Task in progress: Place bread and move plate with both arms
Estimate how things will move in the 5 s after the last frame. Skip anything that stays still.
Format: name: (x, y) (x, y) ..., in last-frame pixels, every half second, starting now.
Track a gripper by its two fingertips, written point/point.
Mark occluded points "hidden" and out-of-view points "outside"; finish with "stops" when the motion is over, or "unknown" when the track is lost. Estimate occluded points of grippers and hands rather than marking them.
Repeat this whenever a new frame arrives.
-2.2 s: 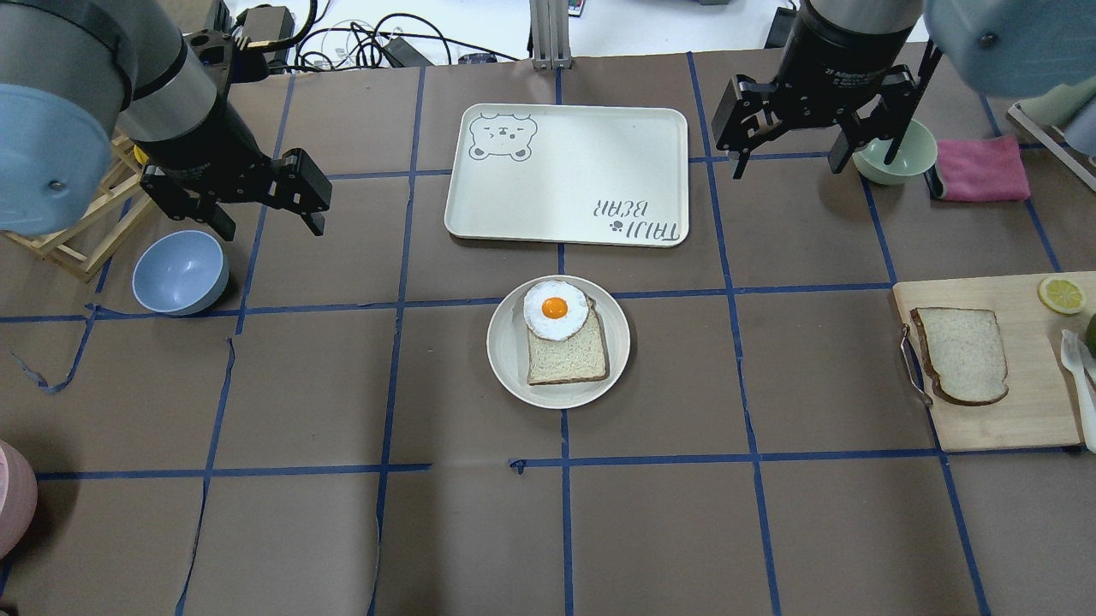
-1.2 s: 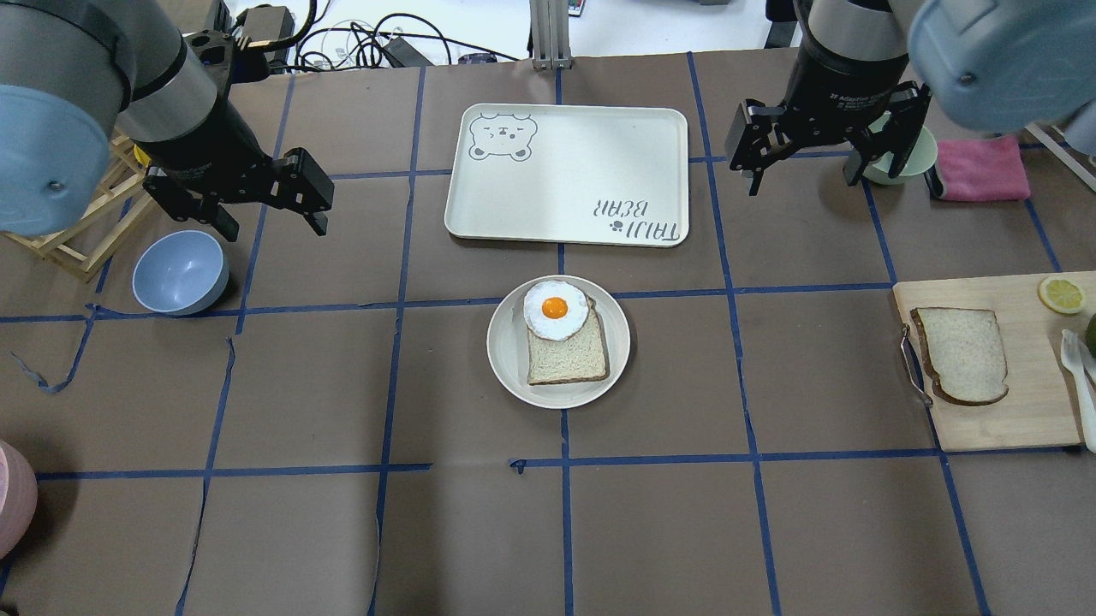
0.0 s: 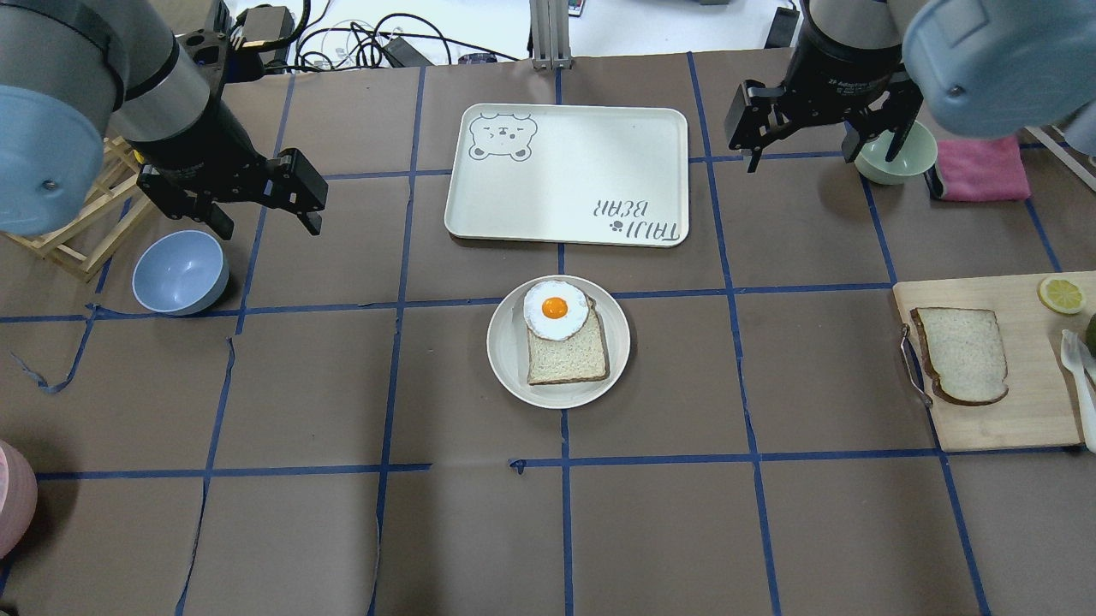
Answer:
bread slice with dark crust: (961, 354) (961, 354) (961, 354) (961, 354) (961, 354) (962, 355) (965, 355) (967, 356) (923, 309) (867, 249) (703, 253)
robot's right gripper: (751, 164)/(841, 156) (755, 173)/(843, 166) (865, 244)/(945, 240) (906, 298)/(977, 297) (901, 338)/(957, 336) (909, 356)/(947, 355) (928, 359)/(937, 359) (937, 358)/(940, 357) (950, 324)/(954, 324) (869, 231)/(873, 231) (674, 234)/(677, 234)

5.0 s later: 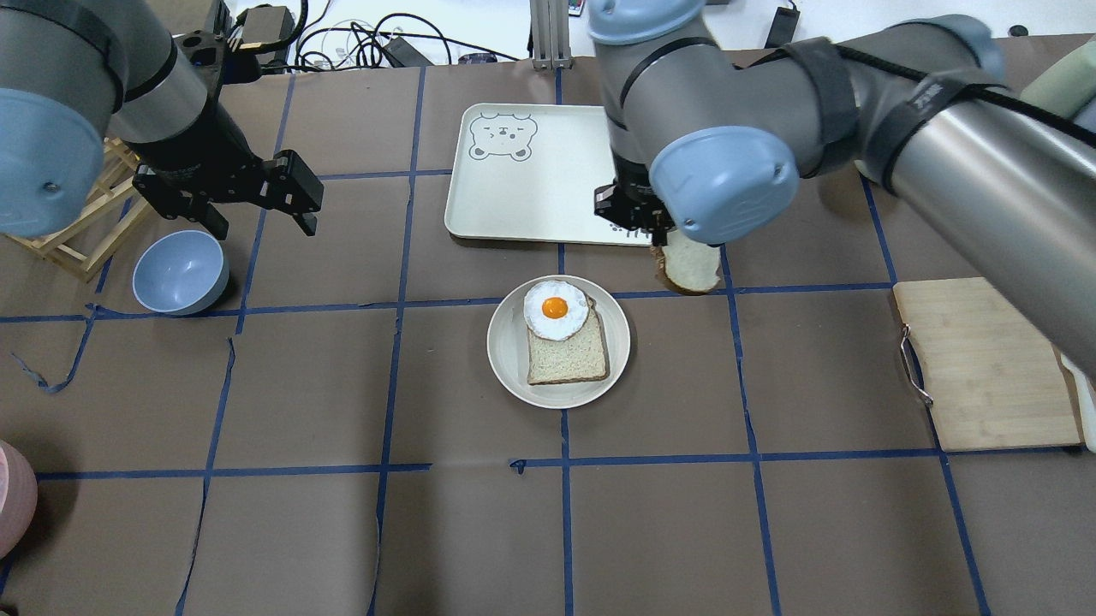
bread slice with dark crust: (687, 255) (620, 294) (578, 323) (575, 329) stops
robot's left gripper: (229, 233)/(310, 229) (229, 233)/(310, 229) (229, 234)/(310, 230) (229, 234)/(310, 230) (229, 234)/(310, 230) (230, 234)/(311, 230) (240, 232)/(320, 228) (257, 253)/(333, 247) (312, 273)/(382, 263) (404, 288)/(466, 278) (448, 317)/(496, 313)
robot's right gripper: (660, 239)/(663, 239) (560, 297)/(563, 297) (551, 312)/(553, 312) (542, 325)/(544, 326) (546, 339)/(549, 339) (526, 266)/(569, 270) (660, 175)/(739, 178) (747, 146)/(839, 135) (746, 158)/(839, 147) (755, 166)/(847, 154) (756, 166)/(848, 154)

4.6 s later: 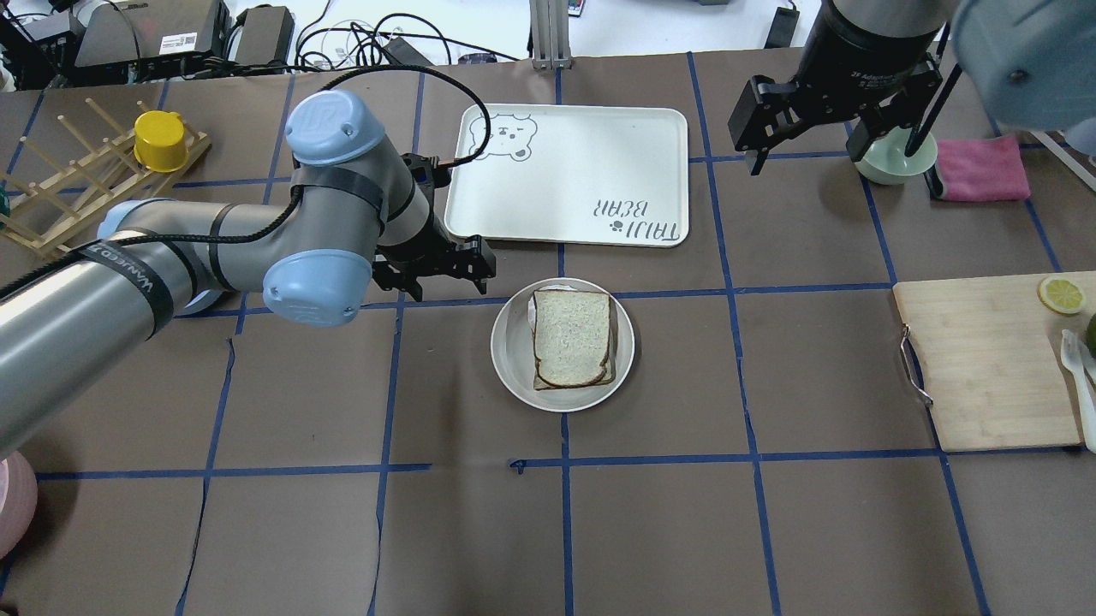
bread slice with dark crust: (572, 337) (572, 337) (572, 337) (568, 330) (563, 305) (568, 260) (572, 215) (575, 171) (580, 152) stops
round white plate: (562, 344) (562, 344) (562, 344) (559, 337) (555, 312) (558, 267) (561, 222) (564, 178) (569, 159) (577, 166) (577, 166)
square bread slice: (574, 346) (574, 346) (574, 346) (571, 338) (566, 313) (569, 269) (571, 225) (573, 181) (575, 163) stops
fried egg: (558, 313) (558, 313) (558, 313) (555, 306) (549, 283) (549, 240) (553, 197) (557, 154) (560, 139) (562, 149) (562, 149)
robot's left gripper: (418, 293)/(479, 285) (450, 323)/(498, 319) (462, 337)/(503, 334) (476, 340)/(499, 337) (487, 316)/(491, 315) (486, 273)/(489, 272) (480, 221)/(483, 220) (495, 160)/(498, 160) (505, 162)/(509, 161) (473, 157)/(511, 145) (378, 130)/(438, 117)

